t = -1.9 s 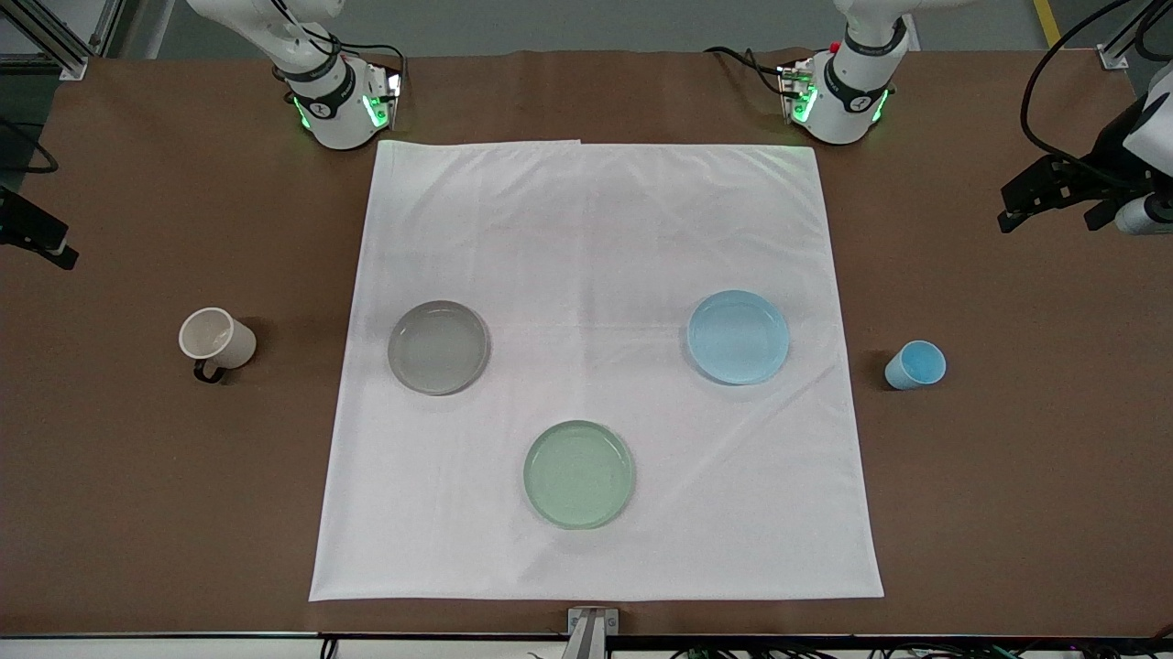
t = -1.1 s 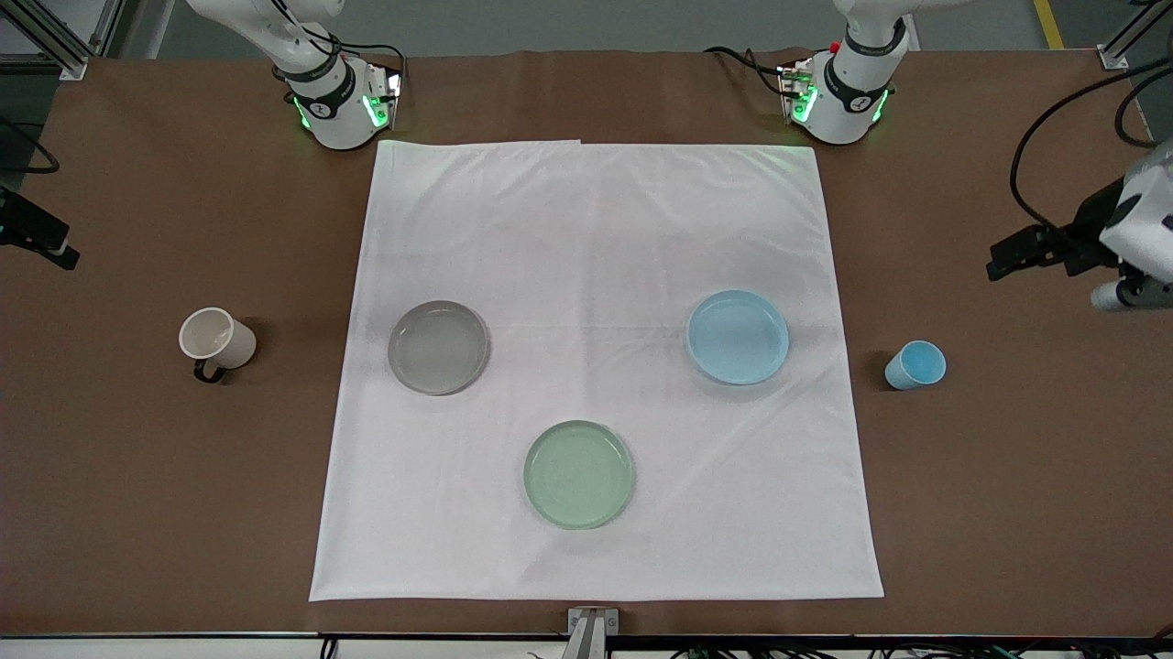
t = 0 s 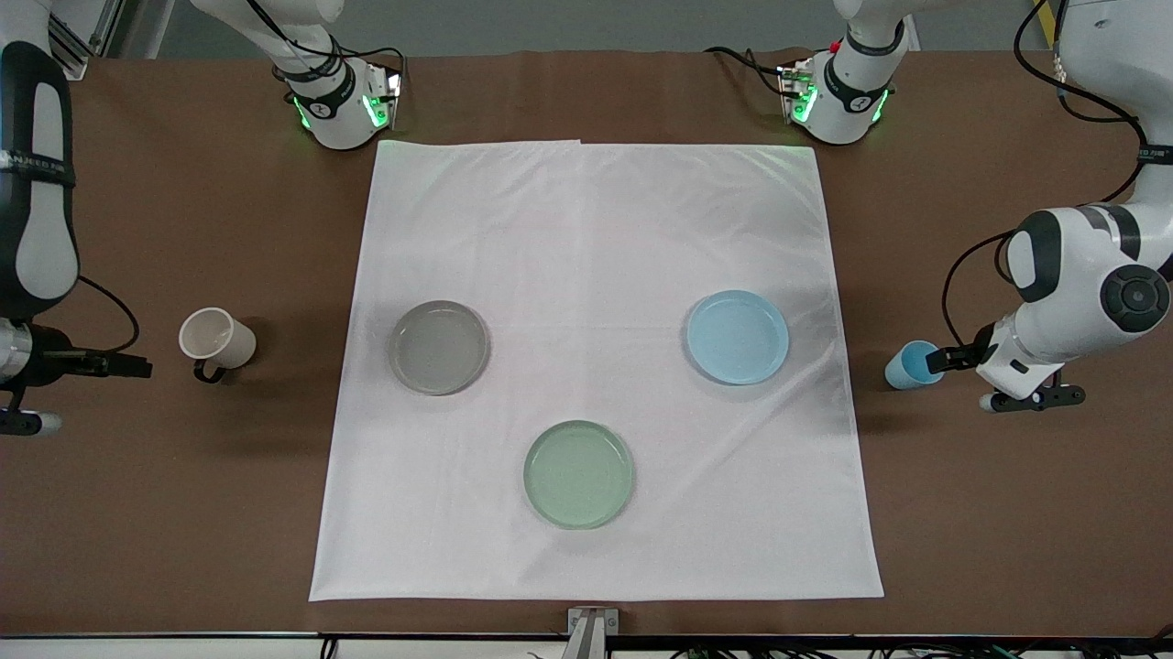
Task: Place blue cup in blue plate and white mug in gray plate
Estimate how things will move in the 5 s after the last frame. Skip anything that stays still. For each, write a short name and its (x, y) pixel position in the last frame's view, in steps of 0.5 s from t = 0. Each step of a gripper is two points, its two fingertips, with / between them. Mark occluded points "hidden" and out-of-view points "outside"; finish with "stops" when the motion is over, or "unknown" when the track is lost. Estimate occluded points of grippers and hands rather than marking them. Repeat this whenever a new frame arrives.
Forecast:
white mug with black handle: (216, 341) (216, 341) (216, 341) (216, 341) (216, 341) (217, 339) (234, 328) (324, 315) (396, 320) (429, 330) (432, 335)
small blue cup: (915, 364) (915, 364) (915, 364) (898, 370) (818, 354) (749, 336) (732, 336) (738, 344) stops
robot's left gripper: (933, 369)/(980, 364) (925, 359)/(962, 355) (922, 364)/(940, 362) (929, 374)/(931, 374) (826, 353)/(828, 353) (762, 338)/(764, 337) (744, 335)/(746, 334) (743, 346)/(769, 338) (853, 402)/(899, 377) (969, 393)/(1026, 373) (1029, 329)/(1100, 312)
robot's right gripper: (89, 366)/(149, 371) (128, 378)/(180, 385) (163, 369)/(209, 375) (181, 368)/(211, 372) (194, 368)/(209, 370) (200, 370)/(209, 370) (215, 361)/(226, 360) (316, 351)/(327, 350) (396, 352)/(406, 352) (425, 360)/(435, 360) (420, 366)/(430, 366)

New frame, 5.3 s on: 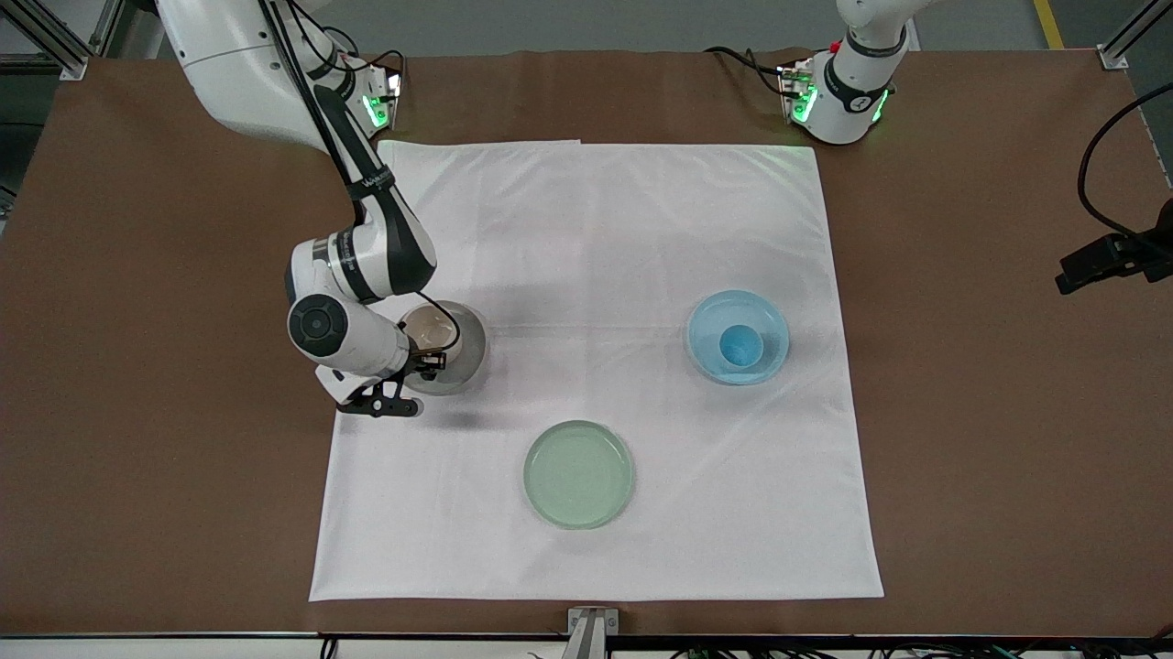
robot's left gripper: (1063, 286)/(1143, 275) (1051, 227)/(1131, 220) (1025, 207)/(1102, 202) (1013, 223)/(1088, 217) (1031, 235)/(1107, 228) (1032, 241)/(1109, 234) (1024, 250)/(1101, 244) stops
robot's right gripper: (416, 366)/(432, 367) (368, 334)/(419, 337) (211, 227)/(271, 236) (125, 205)/(185, 209) (78, 224)/(146, 227) (20, 234)/(97, 238) outside/(68, 247) stops

